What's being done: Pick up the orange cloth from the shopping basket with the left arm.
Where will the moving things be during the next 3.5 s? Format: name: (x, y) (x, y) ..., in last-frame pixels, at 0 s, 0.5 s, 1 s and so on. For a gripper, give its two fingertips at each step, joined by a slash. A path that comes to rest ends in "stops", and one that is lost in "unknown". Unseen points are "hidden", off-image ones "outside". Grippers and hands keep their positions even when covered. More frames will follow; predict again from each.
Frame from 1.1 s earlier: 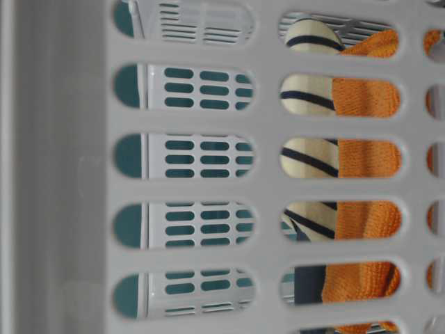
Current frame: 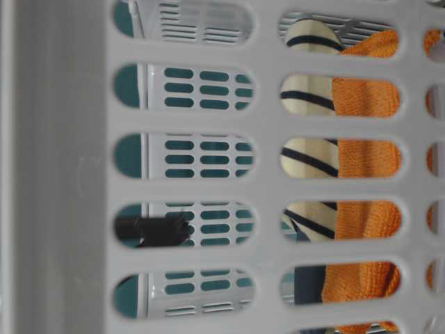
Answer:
orange cloth: (375, 181) (375, 181) (375, 181) (385, 181) (352, 183) (289, 198) hidden hidden
black robot gripper: (186, 221)/(191, 232) (246, 170)/(250, 189) (381, 168)/(377, 189) (414, 176)/(397, 211) (370, 174)/(364, 190) (271, 182)/(266, 199) outside outside

